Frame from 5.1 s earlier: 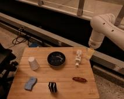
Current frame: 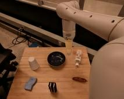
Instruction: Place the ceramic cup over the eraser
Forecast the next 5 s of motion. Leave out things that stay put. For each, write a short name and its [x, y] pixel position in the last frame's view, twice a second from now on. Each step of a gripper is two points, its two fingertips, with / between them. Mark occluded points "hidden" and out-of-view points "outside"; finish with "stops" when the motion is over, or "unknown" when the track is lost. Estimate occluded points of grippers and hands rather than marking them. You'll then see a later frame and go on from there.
robot's right gripper: [69, 55]/[69, 45] [63, 55]/[63, 45] [57, 56]/[56, 46] [52, 58]/[52, 48] [48, 57]/[48, 50] [48, 54]/[48, 53] [47, 53]/[47, 52] [46, 54]/[46, 49] [40, 54]/[37, 44] [40, 57]/[37, 48] [38, 57]/[35, 49]

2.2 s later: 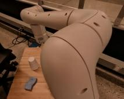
robot's right gripper: [48, 56]/[48, 51] [46, 54]/[46, 53] [47, 54]/[47, 53] [44, 53]/[44, 47] [40, 55]/[36, 44] [39, 57]/[36, 50] [38, 58]/[35, 50] [37, 58]/[34, 50] [39, 61]/[37, 49] [39, 63]/[38, 51] [36, 64]/[35, 53]

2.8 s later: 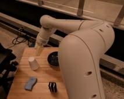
robot's right gripper: [38, 57]/[35, 49] [37, 58]/[34, 50] [38, 60]/[35, 49] [40, 62]/[38, 51] [37, 64]/[36, 53] [34, 63]/[33, 53] [34, 63]/[33, 52] [34, 63]/[32, 52] [34, 63]/[32, 53] [34, 66]/[33, 56] [32, 68]/[31, 58]

